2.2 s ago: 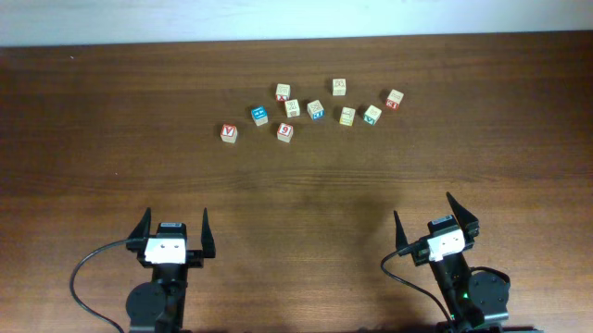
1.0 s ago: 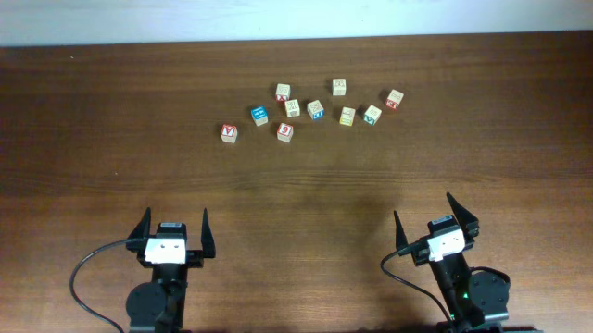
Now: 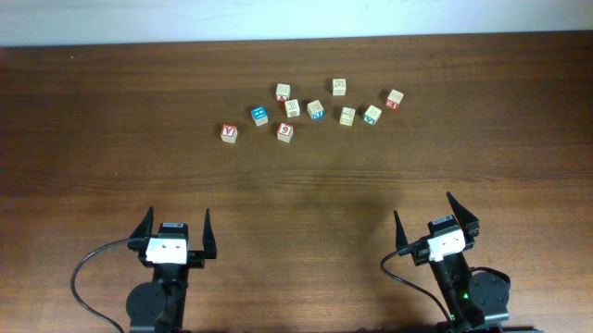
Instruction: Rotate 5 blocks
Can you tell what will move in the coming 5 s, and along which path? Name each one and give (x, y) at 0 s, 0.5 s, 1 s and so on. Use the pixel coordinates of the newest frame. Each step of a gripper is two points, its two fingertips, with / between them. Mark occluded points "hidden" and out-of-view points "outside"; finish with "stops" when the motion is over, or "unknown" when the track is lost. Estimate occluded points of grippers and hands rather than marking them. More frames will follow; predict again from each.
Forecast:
robot's left gripper: (153, 208)/(205, 211) (161, 206)/(212, 212) (158, 179)/(212, 188) (172, 137)/(224, 151) (183, 111)/(231, 124) (185, 81)/(231, 93) (184, 69)/(231, 82) (185, 80)/(231, 92) (162, 96)/(209, 92) (146, 125)/(195, 112) (143, 118)/(192, 105)
robot's right gripper: (397, 211)/(445, 193) (398, 208)/(447, 190) (406, 199)/(459, 182) (402, 166)/(456, 143) (383, 141)/(428, 116) (376, 114)/(419, 92) (365, 103)/(404, 85) (373, 96)/(416, 86) (373, 92)/(411, 95) (366, 97)/(396, 106) (367, 98)/(397, 108)

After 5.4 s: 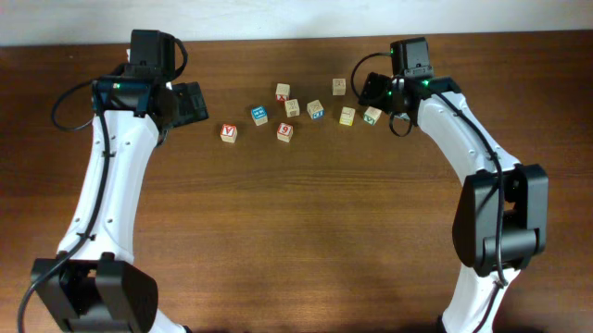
wooden block with green letter: (372, 115) (372, 115) hidden hidden hidden (352, 187) stops
robot's right gripper: (365, 92)/(397, 103) (359, 102)/(385, 112) (366, 107)/(381, 113) (370, 117)/(379, 119) (357, 152)/(367, 153) (345, 187)/(359, 189) (344, 184)/(362, 186) (342, 109)/(366, 110) (334, 100)/(356, 101) (337, 110)/(357, 113) (340, 115)/(351, 117)

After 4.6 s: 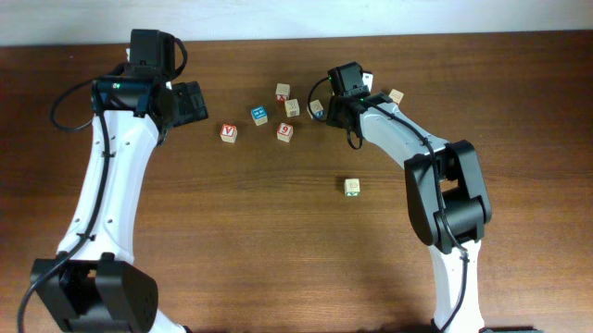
wooden block with yellow side: hidden hidden (333, 176) (334, 182) (333, 189) (333, 190) (333, 190) (333, 190) (333, 190) (335, 191) (338, 192)
wooden block with blue side: (315, 109) (315, 109) hidden (315, 109) (315, 109) hidden hidden hidden hidden (315, 184) (317, 184)
robot's right gripper: (338, 112)/(356, 115) (334, 116)/(345, 118) (321, 158)/(333, 158) (330, 183)/(342, 182) (326, 182)/(344, 181) (302, 104)/(327, 98) (303, 112)/(325, 103) (310, 111)/(321, 107) (308, 147)/(318, 146) (309, 184)/(321, 183) (289, 147)/(316, 145)

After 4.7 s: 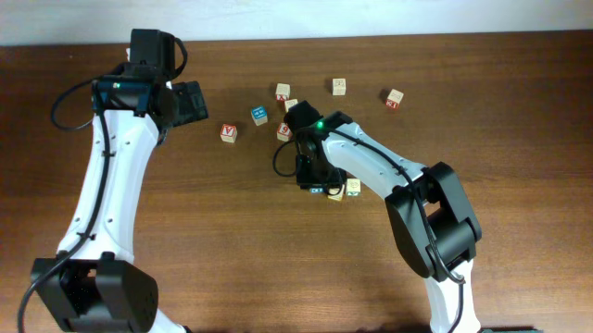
red 9 block: (284, 132) (284, 132) (292, 140) (301, 159) (300, 183) stops
blue H block: (259, 116) (259, 116) (259, 116) (259, 116) (259, 116) (259, 116) hidden hidden hidden (278, 149) (281, 164)
robot's right gripper: (309, 185)/(326, 185) (275, 117)/(298, 118) (282, 128)/(297, 131) (297, 155)/(307, 155) (290, 180)/(301, 178) (281, 170)/(304, 167) (259, 93)/(288, 84) (251, 119)/(270, 110) (253, 118)/(266, 111) (269, 121)/(278, 119) (275, 179)/(283, 177)

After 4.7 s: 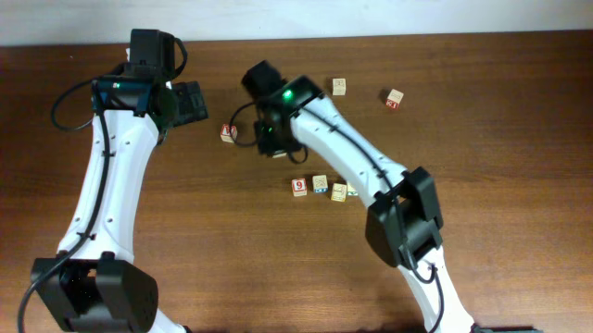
red 9 block: (299, 187) (302, 187) (304, 186) (307, 186) (307, 186) (307, 186) (308, 186) (310, 186) (312, 186) (319, 185) (321, 185)
blue H block: (278, 149) (283, 174) (285, 190) (286, 191) (286, 191) hidden (294, 189) (296, 188) (297, 187) (305, 185) (307, 185)
robot's right gripper: (272, 149)/(281, 147) (278, 184)/(286, 183) (271, 189)/(295, 185) (276, 178)/(299, 171) (266, 191)/(274, 187) (273, 197)/(276, 195) (281, 191)/(284, 190) (284, 188)/(287, 187) (285, 187)/(288, 187) (292, 188)/(295, 188) (311, 159)/(319, 158)

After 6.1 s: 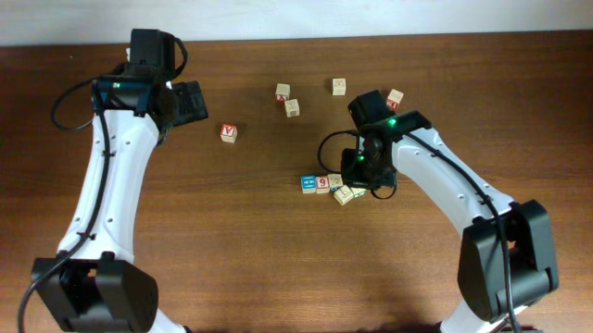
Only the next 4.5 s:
wooden block with green letter: (357, 188) hidden hidden hidden (353, 183) (353, 183) hidden (347, 176) stops
robot's right gripper: (351, 183)/(355, 184) (362, 195)/(363, 196) (362, 186)/(363, 186) (355, 185)/(356, 186) (364, 185)/(367, 186) (361, 185)/(365, 186) (355, 181)/(359, 182) (350, 181)/(353, 181) (339, 160)/(345, 159) (338, 168)/(344, 167)

